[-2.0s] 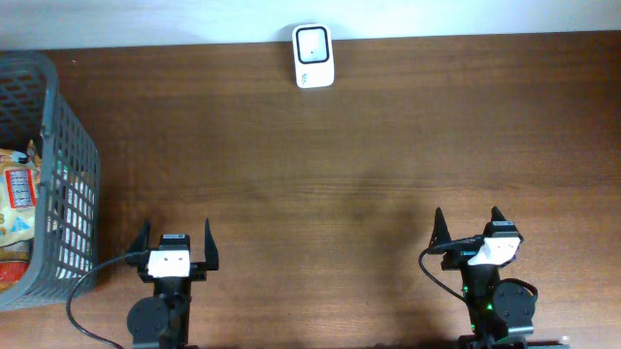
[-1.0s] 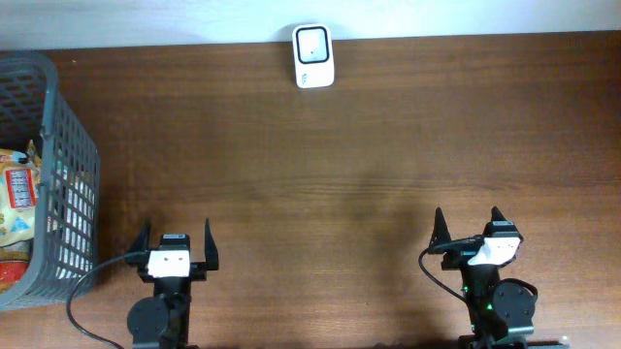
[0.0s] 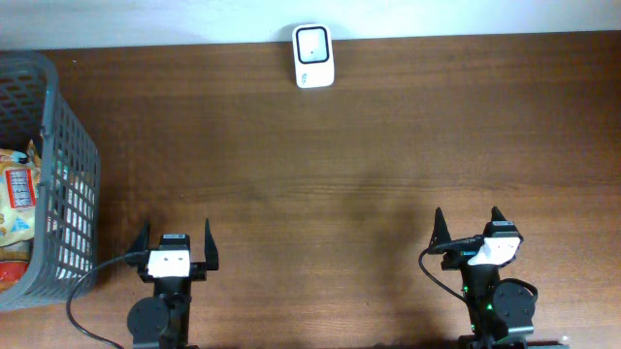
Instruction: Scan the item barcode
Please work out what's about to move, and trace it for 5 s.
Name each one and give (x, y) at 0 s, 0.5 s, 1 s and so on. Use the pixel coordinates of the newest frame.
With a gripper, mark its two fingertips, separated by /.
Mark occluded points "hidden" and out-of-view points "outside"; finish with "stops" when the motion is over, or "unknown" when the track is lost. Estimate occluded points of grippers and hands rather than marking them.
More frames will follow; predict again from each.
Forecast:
yellow snack bag: (14, 195) (14, 195) (14, 195) (14, 195) (14, 195) hidden (14, 195) (14, 195) (14, 194) (17, 193) (163, 171)
robot's left gripper: (151, 220)/(206, 219) (151, 220)/(206, 219) (151, 220)/(206, 219) (145, 219)/(202, 219) (123, 220)/(188, 218) (116, 112)/(179, 118) outside/(18, 134) outside/(27, 144) outside/(34, 169) (20, 201)/(31, 198) outside

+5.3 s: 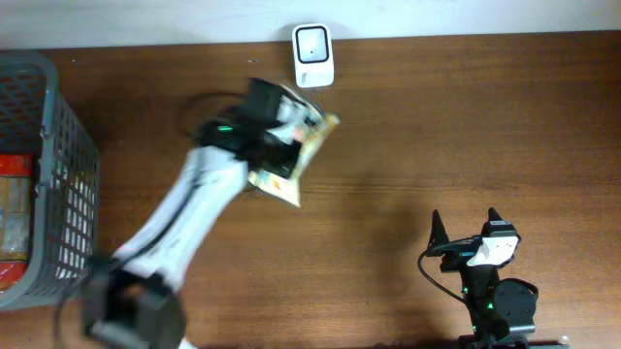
yellow snack bag: (295, 152) (329, 199) (333, 204) (333, 204) (333, 204) (333, 204) (333, 204) (340, 201) (349, 198) stops
spaghetti pack with orange ends: (12, 223) hidden (12, 223) (12, 223) (12, 223) (7, 222) (38, 135) (157, 127) (286, 194) stops
robot's left gripper: (278, 142)/(278, 142) (236, 83)/(287, 103) outside/(27, 165) outside/(13, 191) outside/(23, 214) outside/(25, 214) outside (238, 170)/(245, 169) (177, 88)/(230, 80) (22, 161)/(60, 142) (50, 165)/(68, 154)

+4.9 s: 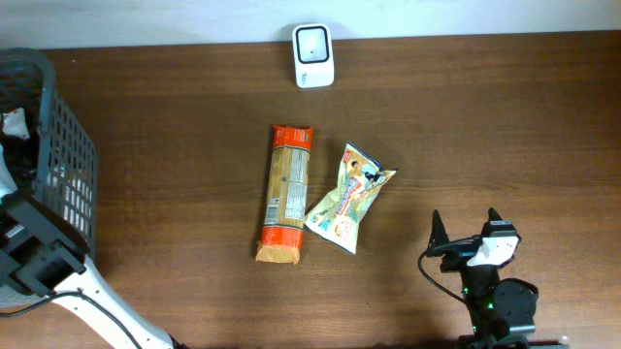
small teal tissue pack: hidden hidden hidden (84, 117) (250, 215) stops
white tube with gold cap: hidden hidden hidden hidden hidden hidden hidden (57, 158) (218, 185) (224, 197) (224, 197)
robot's left gripper: (53, 163)/(65, 157) outside/(24, 113) (51, 172)/(64, 166) (69, 125)/(72, 124) (180, 109)/(230, 111) outside/(13, 171) (65, 215)/(67, 214) (71, 66)/(72, 65) (223, 177)/(257, 175) (175, 76)/(231, 85) (177, 77)/(232, 86)
robot's right gripper: (437, 212)/(487, 210) (437, 212)/(487, 210) (437, 212)/(487, 210) (437, 212)/(487, 210) (437, 212)/(487, 210) (437, 212)/(487, 210) (437, 212)/(487, 210) (437, 212)/(487, 210) (437, 212)/(487, 210) (419, 217)/(469, 199) (371, 175)/(402, 177)

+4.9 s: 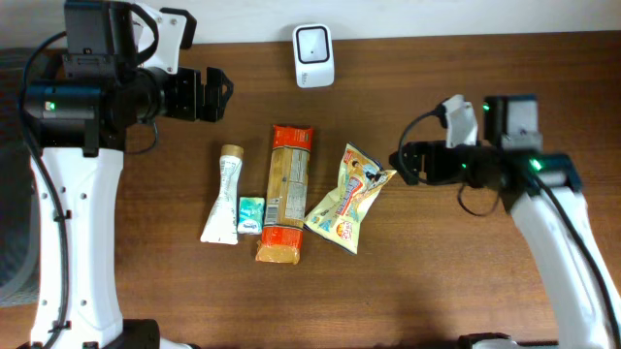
yellow snack bag: (349, 198) (364, 185) (362, 187) (360, 191) (375, 191) (411, 189) (425, 181) (428, 176) (418, 185) (407, 195) (400, 196)
robot's right gripper: (391, 160)/(430, 157) (369, 178)/(369, 178) (368, 176)/(381, 169) (354, 208)/(363, 205) (322, 194)/(342, 187) (452, 154)/(487, 159) (397, 206)/(428, 210) (463, 163)/(495, 174) (411, 171)/(411, 171) (404, 164)/(407, 164) (405, 212)/(422, 177)

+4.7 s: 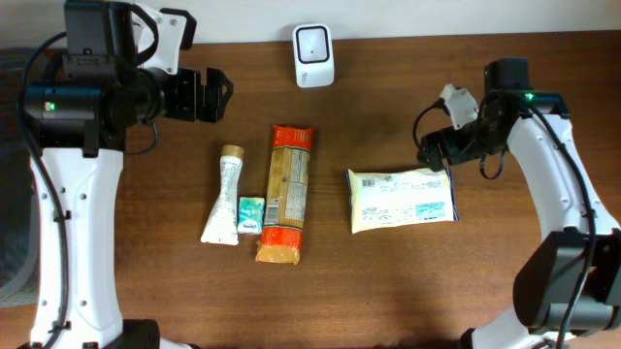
yellow snack bag: (403, 199) (398, 193) (387, 190) (375, 187) (368, 187) (378, 173) (363, 168) (349, 96) (359, 24) (346, 21) (350, 33)
robot's right gripper: (418, 159)/(456, 146) (406, 203)/(408, 199) (410, 161)/(439, 163) (394, 184)/(409, 189) (401, 169)/(414, 174) (385, 186)/(402, 189) (386, 181)/(386, 181) (363, 146)/(364, 145) (379, 32)/(379, 31) (345, 22)/(345, 22) (336, 3)/(336, 3)

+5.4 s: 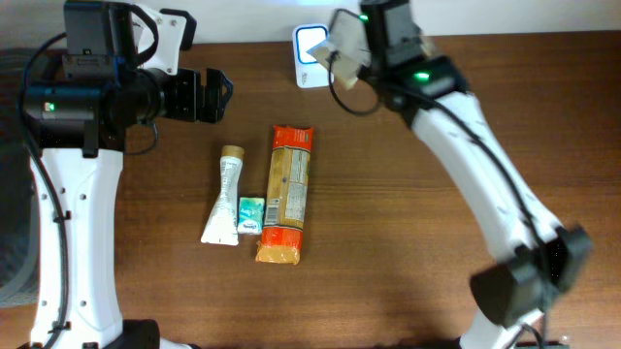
yellow snack bag: (374, 50) (502, 192) stops
spaghetti pack with orange ends: (286, 194) (286, 194) (286, 194) (295, 196) (333, 204) (342, 203) (353, 195) (356, 165) (355, 122) (336, 56) (299, 25)
robot's right gripper: (381, 39)/(382, 39) (503, 189)/(528, 208) (373, 127)/(403, 134) (280, 188)/(302, 190) (351, 170)/(353, 169) (320, 216)/(347, 194) (340, 200)/(377, 183) (346, 207)/(350, 205) (360, 126)/(360, 125) (321, 48)/(325, 45) (301, 35)/(302, 31)

